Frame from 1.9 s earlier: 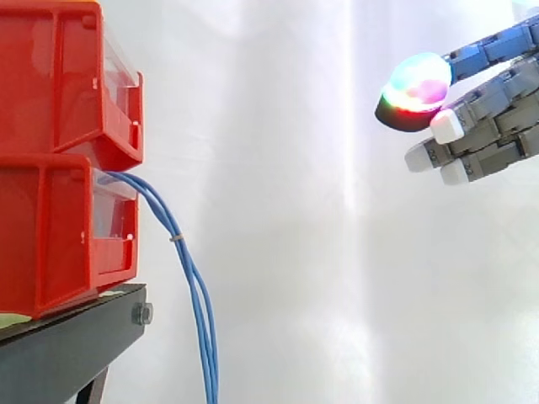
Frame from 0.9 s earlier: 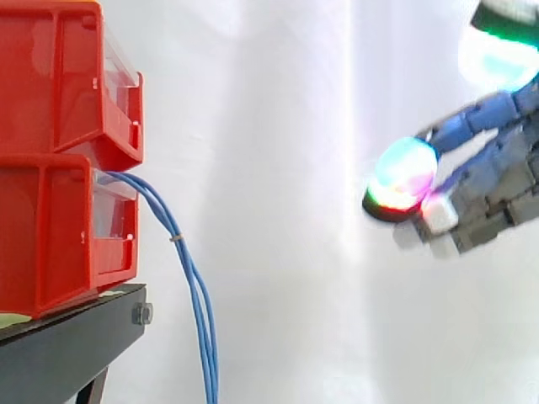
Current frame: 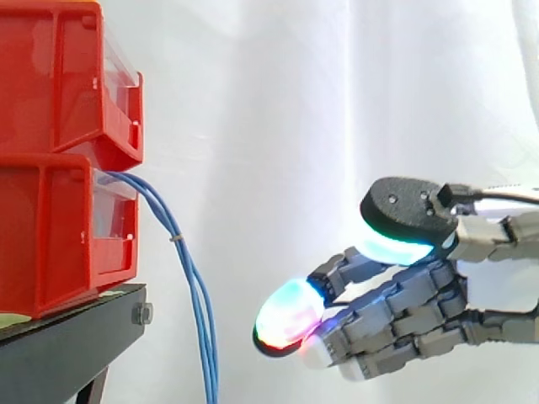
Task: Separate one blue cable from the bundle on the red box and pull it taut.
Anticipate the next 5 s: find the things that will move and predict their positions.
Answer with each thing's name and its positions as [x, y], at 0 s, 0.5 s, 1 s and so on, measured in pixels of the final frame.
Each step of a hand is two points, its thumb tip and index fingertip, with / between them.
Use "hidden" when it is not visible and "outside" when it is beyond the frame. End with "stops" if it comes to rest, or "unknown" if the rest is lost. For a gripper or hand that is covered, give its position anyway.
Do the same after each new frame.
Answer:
blue cable bundle: [185, 257] [185, 257] [185, 257] [213, 253] [231, 251] [232, 251] [234, 251] [239, 249] [247, 240] [253, 231] [256, 227]
five-fingered robot hand: [364, 236]/[269, 332] [301, 290]/[207, 376] [243, 272]/[148, 368] [231, 259]/[174, 334] [222, 244]/[190, 310] [217, 227]/[191, 301] [213, 210]/[193, 293] [211, 197]/[195, 282] [206, 181]/[194, 260] [203, 175]/[192, 241] [201, 177]/[191, 231]

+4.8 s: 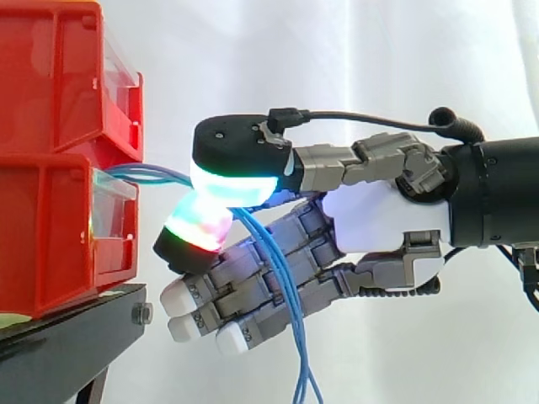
blue cable bundle: [254, 227] [257, 226] [260, 224] [261, 221] [261, 218] [261, 215] [263, 213] [265, 210] [265, 210] [248, 212] [247, 211]
five-fingered robot hand: [201, 179]/[190, 231] [200, 173]/[192, 231] [200, 166]/[195, 231] [202, 163]/[198, 225] [204, 160]/[201, 219] [206, 157]/[205, 214] [204, 147]/[204, 208] [201, 136]/[203, 203] [204, 138]/[204, 202] [211, 151]/[196, 206] [210, 151]/[191, 206]

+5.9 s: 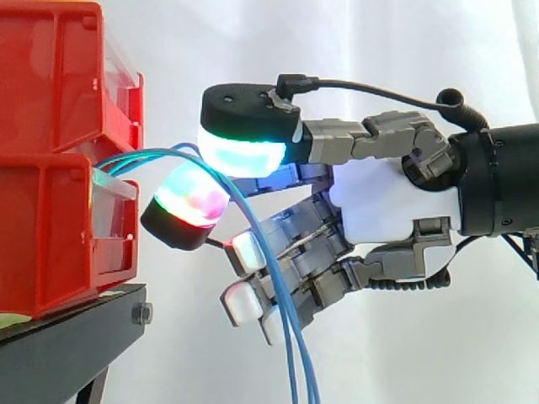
blue cable bundle: [245, 210] [235, 215] [251, 217] [254, 220] [256, 222] [253, 227] [202, 246] [162, 258] stops
five-fingered robot hand: [210, 151]/[182, 205] [221, 170]/[187, 204] [217, 164]/[186, 206] [220, 170]/[187, 206] [221, 170]/[188, 205] [214, 144]/[191, 207] [215, 118]/[195, 210] [220, 125]/[190, 225] [246, 218]/[206, 331] [245, 277]/[187, 393] [216, 276]/[134, 389]

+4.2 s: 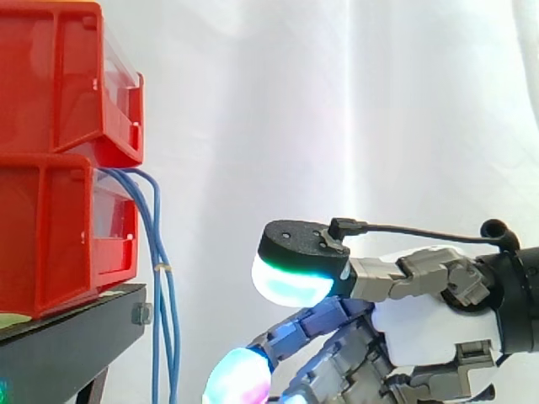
blue cable bundle: [162, 258] [162, 258] [162, 258] [163, 257] [179, 253] [187, 250] [210, 235] [237, 218] [264, 200] [274, 199] [281, 198]
five-fingered robot hand: [263, 279]/[219, 396] [233, 277]/[166, 391] [207, 273]/[121, 385] [195, 264]/[117, 362] [183, 243]/[126, 312] [179, 217]/[130, 278] [196, 197]/[153, 256] [217, 177]/[182, 236] [239, 158]/[211, 216] [239, 154]/[216, 215] [238, 144]/[219, 214]

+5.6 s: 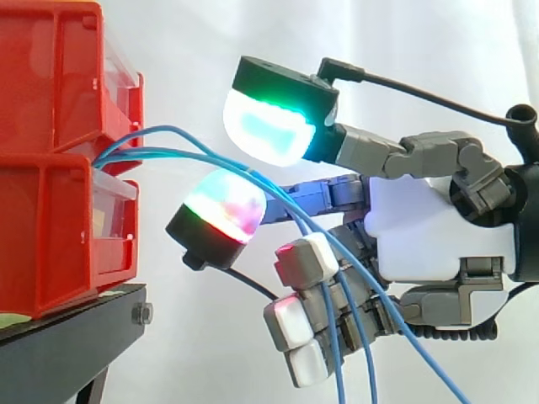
blue cable bundle: [284, 199] [286, 203] [288, 205] [290, 209] [313, 190] [320, 190] stops
five-fingered robot hand: [237, 122]/[218, 212] [235, 146]/[217, 215] [241, 141]/[214, 220] [238, 153]/[219, 225] [257, 138]/[239, 203] [269, 135]/[256, 207] [272, 135]/[262, 213] [271, 134]/[262, 213] [269, 151]/[263, 215] [275, 144]/[260, 209] [275, 146]/[258, 206]

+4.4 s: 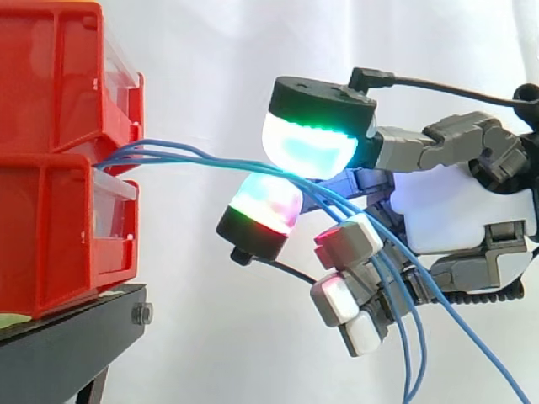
five-fingered robot hand: [275, 144]/[260, 210] [275, 145]/[258, 207] [276, 146]/[256, 203] [272, 137]/[254, 199] [266, 124]/[255, 199] [275, 136]/[256, 198] [268, 141]/[248, 200] [265, 147]/[248, 205] [273, 145]/[253, 203] stops

